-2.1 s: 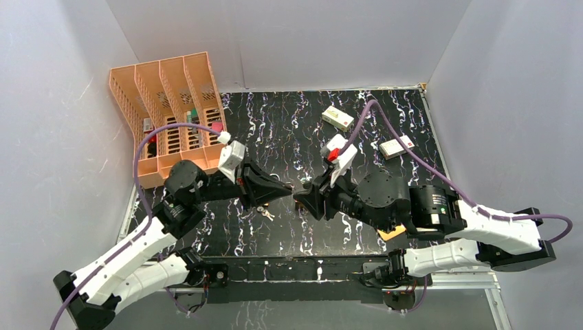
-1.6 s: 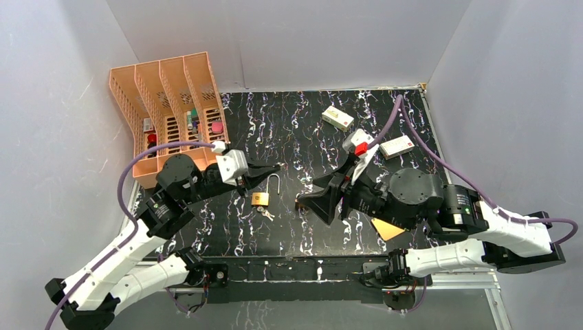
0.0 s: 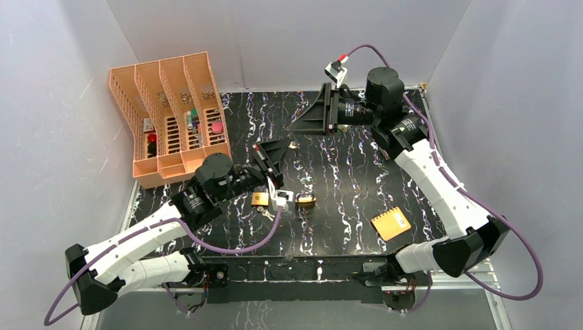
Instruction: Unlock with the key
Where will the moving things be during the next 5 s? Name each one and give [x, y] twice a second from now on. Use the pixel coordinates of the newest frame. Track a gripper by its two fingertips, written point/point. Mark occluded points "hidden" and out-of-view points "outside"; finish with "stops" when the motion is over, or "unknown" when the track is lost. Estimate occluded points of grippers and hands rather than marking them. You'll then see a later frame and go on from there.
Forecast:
small silver key: [292, 145] [292, 142] [291, 139] [291, 139] [291, 138] [289, 137] [288, 137] [314, 143] [344, 150] [349, 152] [352, 151]
robot's left gripper: [291, 140]/[291, 141] [290, 137]/[290, 138] [289, 135]/[289, 136] [289, 134]/[289, 135] [289, 133]/[289, 134] [289, 131]/[289, 132] [289, 131]/[289, 132] [271, 123]/[283, 149] [258, 143]/[286, 160] [285, 182]/[305, 193] [288, 196]/[301, 216]
robot's right gripper: [289, 126]/[292, 130] [289, 130]/[293, 134] [289, 132]/[292, 135] [290, 137]/[291, 139] [290, 138]/[291, 139] [289, 135]/[289, 136] [287, 134]/[287, 134] [300, 135]/[300, 135] [343, 150]/[343, 150] [353, 152]/[353, 152] [354, 151]/[354, 151]

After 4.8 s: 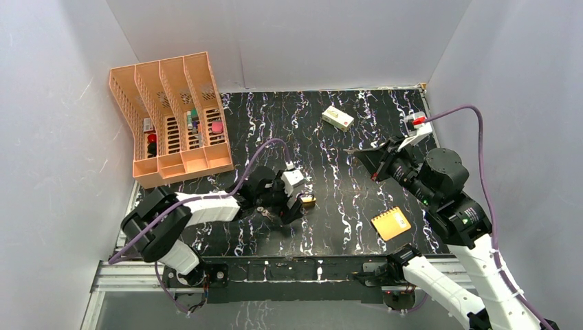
large brass padlock: [305, 201] [305, 201] [300, 194] [294, 184] [261, 159] [265, 148] [270, 136] stops
small silver key: [352, 151] [352, 151] [350, 151] [347, 150] [320, 161] [309, 154] [301, 148] [294, 149] stops
robot's left gripper: [291, 196]/[302, 215] [301, 195]/[307, 208] [305, 200]/[308, 207] [297, 190]/[300, 193] [263, 155]/[264, 155] [276, 143]/[275, 141] [282, 139]/[280, 137] [282, 140]/[280, 138] stops
robot's right gripper: [355, 151]/[355, 151] [356, 151]/[356, 151] [356, 151]/[356, 151] [352, 150]/[352, 150] [319, 161]/[319, 161] [315, 151]/[315, 151] [303, 148]/[303, 148] [296, 150]/[296, 150] [295, 147]/[295, 147] stops

